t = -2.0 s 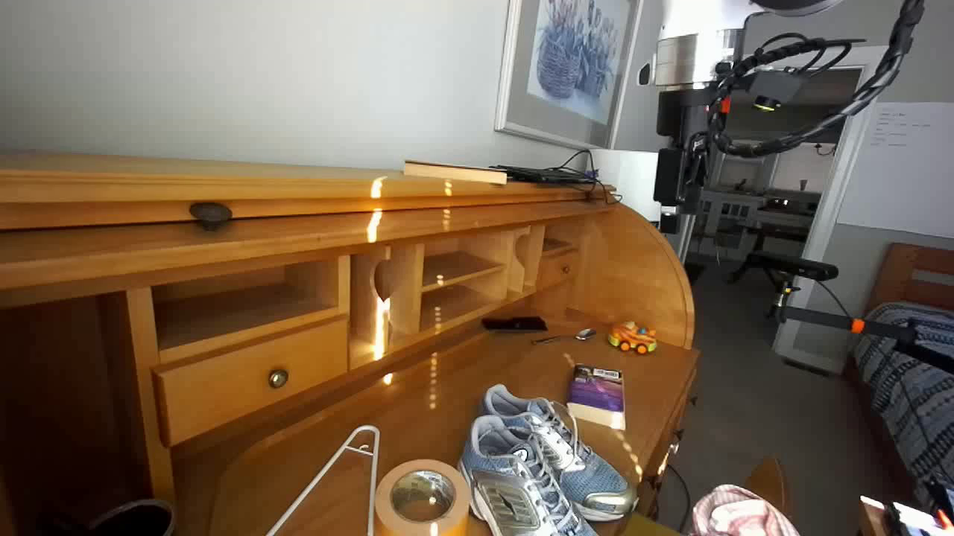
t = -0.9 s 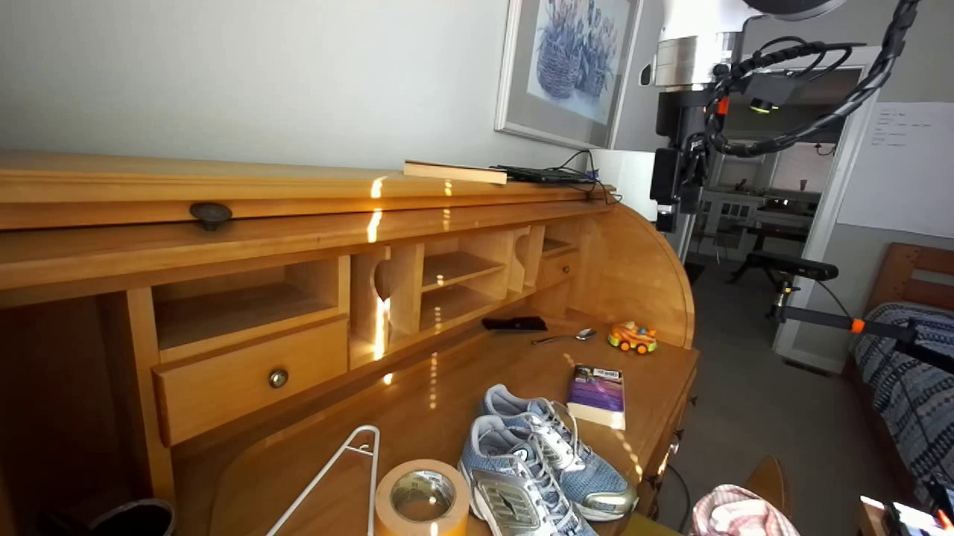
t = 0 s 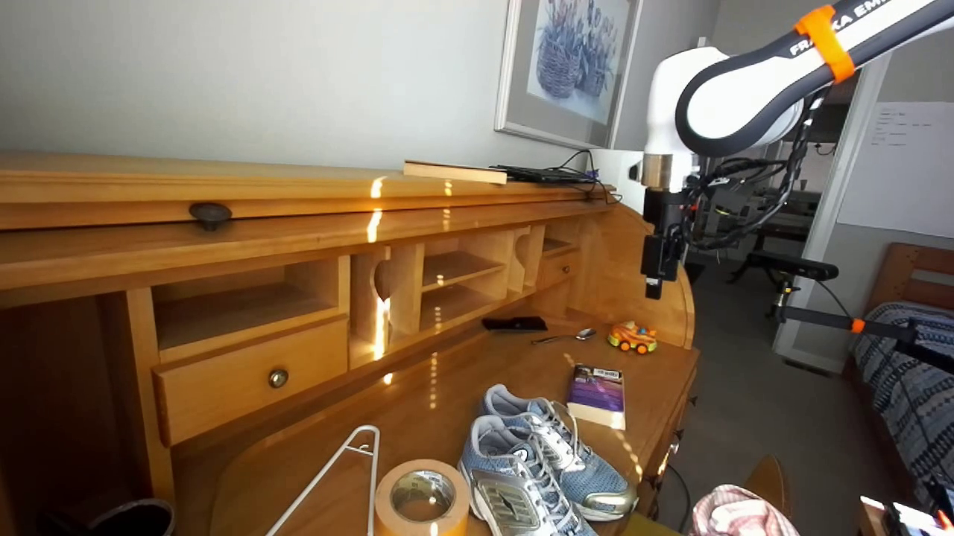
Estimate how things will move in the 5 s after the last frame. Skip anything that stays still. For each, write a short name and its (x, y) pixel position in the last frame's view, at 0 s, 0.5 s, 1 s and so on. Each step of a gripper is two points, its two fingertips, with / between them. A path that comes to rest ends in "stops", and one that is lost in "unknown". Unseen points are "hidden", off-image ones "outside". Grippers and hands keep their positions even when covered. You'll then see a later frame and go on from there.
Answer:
gripper: (669, 280)/(655, 297) (668, 290)/(654, 308) (670, 319)/(657, 339) (652, 347)/(637, 366) (627, 356)/(602, 371) (622, 367)/(590, 378) (615, 376)/(581, 386) (606, 384)/(571, 395) (596, 385)/(562, 397) (598, 390)/(564, 404) (607, 392)/(576, 410)

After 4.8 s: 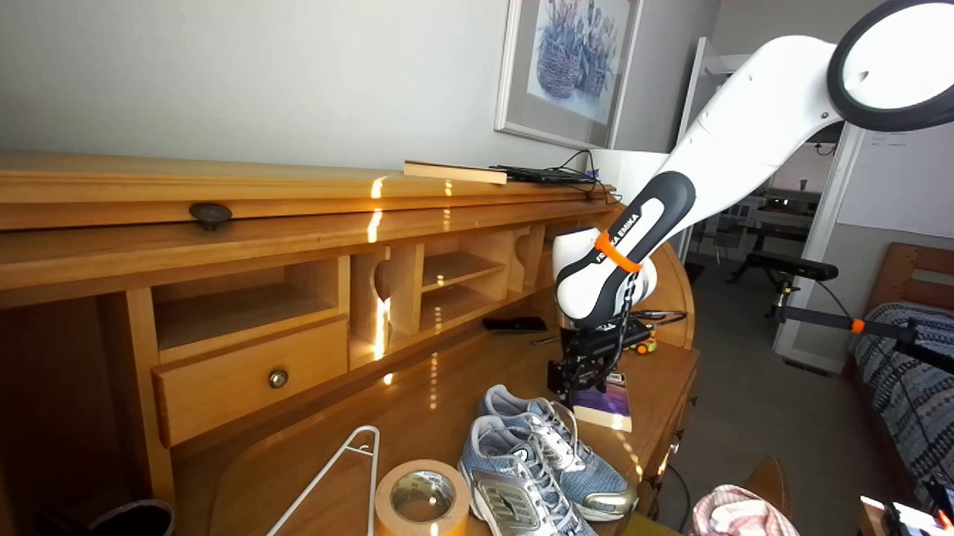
purple paperback book: (601, 399) (612, 400) (622, 399) stops
gripper: (601, 391)/(569, 406) (614, 392)/(587, 413) (622, 391)/(599, 416) (632, 391)/(611, 417) (639, 388)/(619, 415) (642, 385)/(623, 412) (648, 379)/(635, 404) (670, 373)/(664, 395) (690, 377)/(685, 396) (681, 381)/(667, 399) (664, 381)/(645, 402)

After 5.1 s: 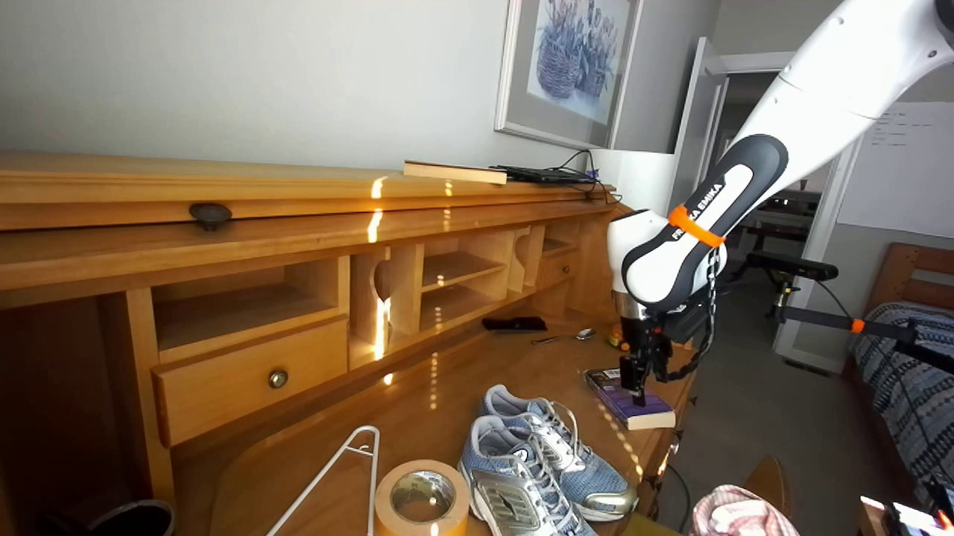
gripper: (662, 381)/(642, 403) (652, 385)/(631, 411) (647, 388)/(628, 415) (650, 385)/(632, 412) (658, 384)/(641, 412) (669, 386)/(652, 414) (680, 394)/(663, 422) (678, 391)/(661, 419) (657, 375)/(636, 399) (644, 368)/(624, 391) (653, 382)/(636, 406)

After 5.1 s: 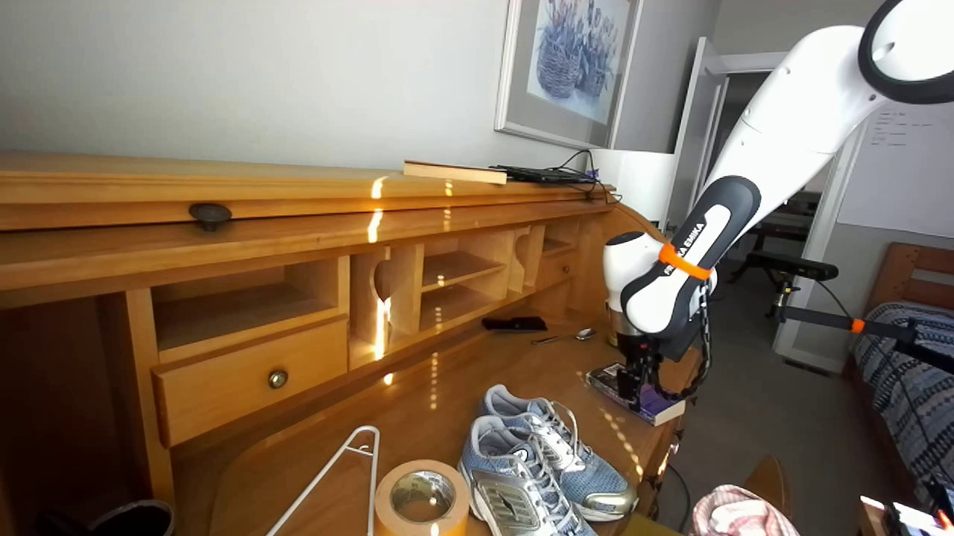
gripper: (654, 384)/(637, 408) (655, 393)/(646, 409) (663, 408)/(662, 408) (670, 406)/(667, 416) (673, 394)/(667, 421) (672, 390)/(666, 420) (672, 380)/(672, 415) (677, 380)/(681, 420) (677, 374)/(682, 416) (691, 370)/(690, 413) (705, 372)/(700, 414)

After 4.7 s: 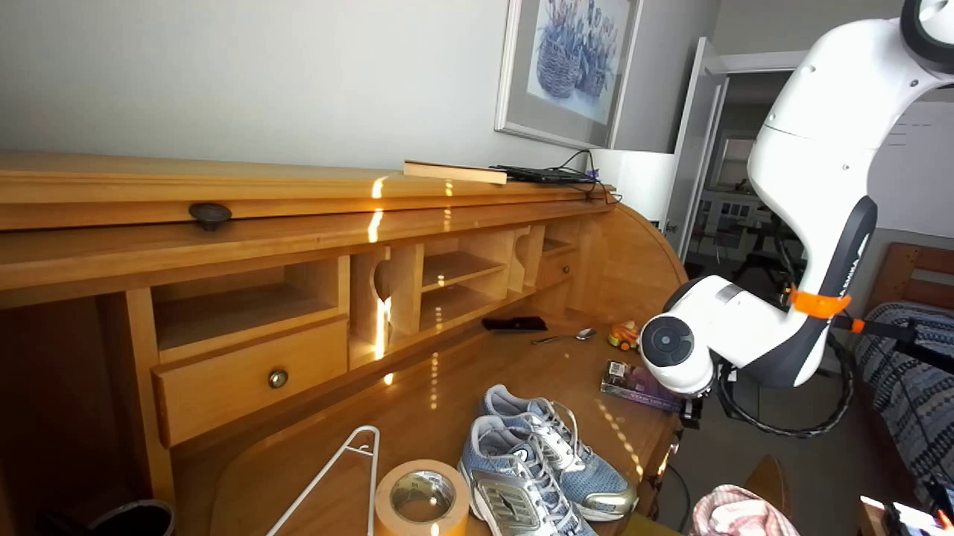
purple paperback book: (645, 387) (645, 387) (645, 387) (645, 387) (645, 385) (645, 383) (638, 381) (631, 379) (621, 375) (615, 372) (614, 370)
gripper: (698, 369)/(695, 412) (706, 374)/(700, 416) (698, 377)/(692, 419) (687, 376)/(681, 416) (685, 380)/(681, 412) (684, 386)/(682, 400) (680, 383)/(679, 398) (669, 378)/(669, 392) (659, 370)/(659, 384) (655, 361)/(654, 375) (655, 357)/(656, 372)

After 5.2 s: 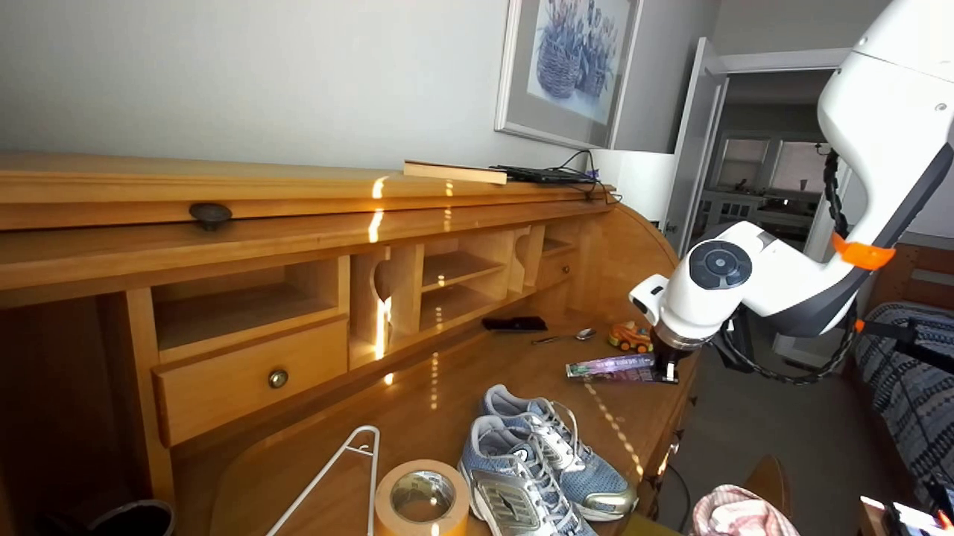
purple paperback book: (614, 369) (615, 365) (616, 364) (615, 365) (615, 379) (617, 398) (617, 398) (614, 396) (609, 396) (609, 396) (623, 393)
gripper: (655, 356)/(655, 370) (652, 346)/(653, 361) (654, 344)/(656, 358) (652, 344)/(655, 358) (659, 363)/(663, 377) (685, 383)/(691, 396) (673, 375)/(682, 398) (659, 388)/(663, 402) (644, 397)/(644, 397) (636, 396)/(636, 396) (646, 391)/(646, 391)

